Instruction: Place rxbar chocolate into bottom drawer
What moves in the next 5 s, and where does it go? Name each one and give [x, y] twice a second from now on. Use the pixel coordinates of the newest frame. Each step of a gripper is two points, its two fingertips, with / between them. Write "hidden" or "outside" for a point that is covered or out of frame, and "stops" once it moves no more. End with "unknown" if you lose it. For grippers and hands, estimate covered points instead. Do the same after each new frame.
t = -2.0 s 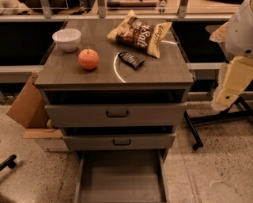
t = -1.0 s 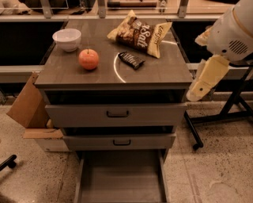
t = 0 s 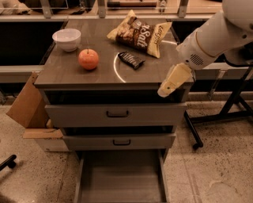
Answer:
black rxbar chocolate bar: [131, 60] [131, 60] [131, 60] [131, 60] [131, 60] [131, 60] [131, 60] [130, 61] [128, 63] stops
robot gripper with yellow fingers: [161, 94]/[177, 48] [159, 91]/[173, 46] [155, 84]/[166, 42] [144, 82]/[156, 45] [135, 79]/[148, 47] [130, 76]/[146, 47] [126, 73]/[143, 47] [123, 70]/[136, 50] [123, 65]/[123, 59] [121, 64]/[122, 58] [122, 66]/[125, 58]

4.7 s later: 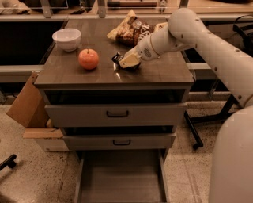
black rxbar chocolate bar: [126, 63] [128, 65] [130, 68] [130, 72] [130, 79] [131, 85] [132, 94] [132, 108] [131, 124] [129, 130] [128, 138]
robot gripper with yellow fingers: [121, 64]/[122, 58] [123, 67]/[126, 58] [125, 70]/[128, 59] [125, 75]/[128, 63] [125, 82]/[127, 69] [126, 90]/[127, 76] [126, 98]/[128, 84] [126, 113]/[127, 98] [125, 129]/[126, 114] [123, 134]/[124, 119] [122, 143]/[123, 128]

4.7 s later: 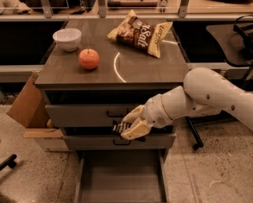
black rxbar chocolate bar: [129, 131] [127, 142] [126, 149] [124, 154] [123, 157] [119, 164] [116, 171] [114, 176] [115, 176] [116, 177] [117, 178]
robot gripper with yellow fingers: [123, 136]/[124, 121] [121, 147]/[122, 132] [120, 154]/[121, 139] [119, 159]/[119, 144] [118, 161]/[118, 147] [115, 168]/[115, 155] [112, 175]/[112, 162] [110, 180]/[110, 167] [111, 180]/[111, 168] [112, 181]/[112, 169] [113, 182]/[113, 170]

